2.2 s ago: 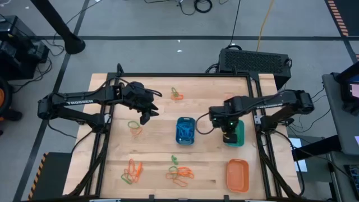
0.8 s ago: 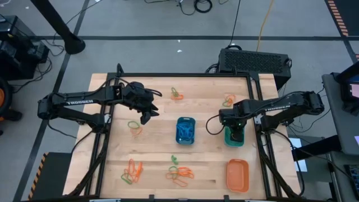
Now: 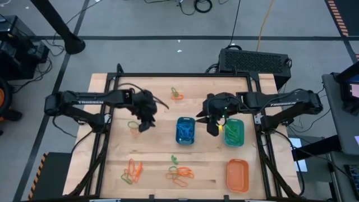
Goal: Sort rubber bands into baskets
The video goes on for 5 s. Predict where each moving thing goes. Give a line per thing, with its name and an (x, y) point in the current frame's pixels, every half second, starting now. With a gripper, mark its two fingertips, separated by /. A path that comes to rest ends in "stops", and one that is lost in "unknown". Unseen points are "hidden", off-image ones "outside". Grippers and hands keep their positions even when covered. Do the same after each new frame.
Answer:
twisted green rubber band: (174, 160) (174, 160) (174, 160) (174, 160) (174, 159) (172, 149) (174, 144) (175, 142) (176, 141) (176, 141) hidden
robot's left gripper: (155, 122)/(155, 126) (162, 140)/(159, 145) (174, 152)/(172, 157) (176, 156)/(175, 162) (171, 159)/(171, 159) (174, 148)/(174, 148) (174, 144)/(174, 144) (175, 142)/(175, 142) (175, 142)/(175, 142) (175, 139)/(174, 141) (167, 134)/(167, 141)
robot's right gripper: (196, 121)/(197, 117) (190, 132)/(191, 128) (201, 154)/(200, 150) (206, 166)/(205, 164) (201, 162)/(201, 160) (194, 147)/(195, 145) (182, 144)/(182, 136) (174, 147)/(174, 134) (172, 147)/(172, 138) (179, 141)/(179, 141) (216, 134)/(216, 134)

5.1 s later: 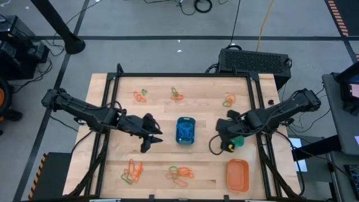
robot's left gripper: (163, 134)/(163, 141) (153, 120)/(154, 127) (154, 113)/(154, 120) (156, 105)/(156, 112) (159, 91)/(163, 95) (159, 96)/(163, 100) (158, 97)/(162, 101) (158, 98)/(162, 102) (159, 99)/(162, 103) (159, 99)/(162, 104) (159, 100)/(160, 106)
robot's right gripper: (221, 133)/(221, 133) (233, 132)/(233, 132) (232, 130)/(233, 129) (234, 132)/(236, 128) (227, 118)/(228, 115) (223, 108)/(225, 105) (223, 107)/(226, 104) (225, 108)/(227, 105) (225, 105)/(225, 105) (225, 102)/(225, 102) (227, 121)/(227, 121)

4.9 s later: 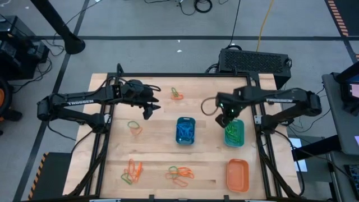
robot's left gripper: (159, 101)/(160, 107) (159, 101)/(161, 106) (159, 101)/(161, 106) (159, 101)/(160, 106) (149, 93)/(153, 96) (140, 90)/(145, 92) (142, 90)/(147, 93) (148, 92)/(149, 92) (166, 96)/(166, 96) (175, 98)/(175, 98) (178, 102)/(178, 102)
robot's right gripper: (227, 118)/(227, 118) (229, 131)/(229, 131) (235, 132)/(237, 131) (231, 132)/(236, 128) (223, 123)/(227, 120) (222, 123)/(226, 119) (222, 121)/(225, 117) (218, 120)/(221, 117) (196, 116)/(199, 112) (182, 108)/(184, 104) (178, 112)/(179, 105)

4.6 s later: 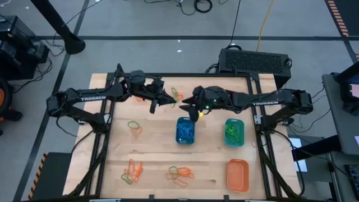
curled green rubber band: (175, 103) (177, 103) (178, 104) (179, 104) (180, 105) (183, 103) hidden hidden hidden hidden (233, 131)
robot's left gripper: (176, 101)/(176, 101) (178, 103)/(178, 103) (181, 102)/(181, 102) (181, 102)/(181, 102) (181, 100)/(181, 104) (178, 100)/(178, 106) (175, 96)/(175, 102) (175, 95)/(176, 101) (175, 97)/(176, 103) (169, 90)/(173, 94) (171, 88)/(176, 90)
robot's right gripper: (180, 106)/(182, 102) (177, 111)/(179, 104) (176, 109)/(178, 101) (177, 106)/(178, 104) (177, 106)/(177, 106) (190, 104)/(190, 104) (230, 125)/(230, 125) (237, 129)/(237, 129) (238, 129)/(240, 128) (223, 126)/(225, 124) (210, 119)/(212, 117)

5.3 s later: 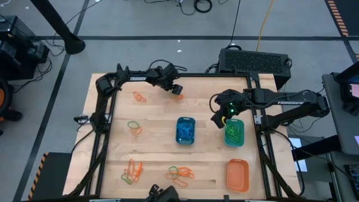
robot's left gripper: (171, 88)/(177, 91) (169, 89)/(173, 92) (170, 92)/(170, 92) (180, 90)/(180, 90) (188, 96)/(188, 96) (189, 100)/(189, 100) (189, 97)/(189, 99) (184, 100)/(182, 106) (158, 112)/(159, 118) (141, 123)/(143, 129) (131, 117)/(134, 122)
robot's right gripper: (211, 120)/(213, 118) (211, 119)/(213, 117) (211, 119)/(213, 117) (206, 110)/(208, 108) (188, 104)/(192, 96) (183, 105)/(186, 96) (185, 102)/(185, 101) (194, 103)/(194, 103) (228, 123)/(228, 123) (233, 129)/(233, 129) (232, 128)/(234, 125)

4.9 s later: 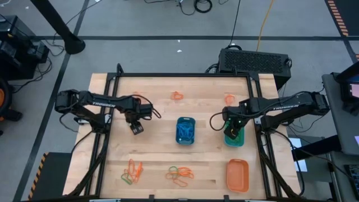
green rubber band loop: hidden hidden hidden hidden (135, 124) hidden hidden hidden (141, 121) (163, 113) (165, 110)
robot's left gripper: (132, 121)/(135, 127) (130, 119)/(133, 124) (132, 122)/(132, 122) (151, 115)/(151, 115) (136, 115)/(137, 115) (130, 119)/(132, 122) (131, 119)/(133, 122) (131, 122)/(132, 123) (137, 116)/(137, 116) (161, 109)/(161, 109) (164, 105)/(164, 105)
robot's right gripper: (232, 129)/(234, 126) (231, 130)/(235, 125) (227, 128)/(231, 123) (210, 119)/(213, 114) (204, 119)/(206, 114) (203, 122)/(205, 116) (203, 122)/(205, 117) (202, 122)/(205, 116) (202, 122)/(204, 116) (186, 115)/(188, 110) (175, 107)/(178, 104)

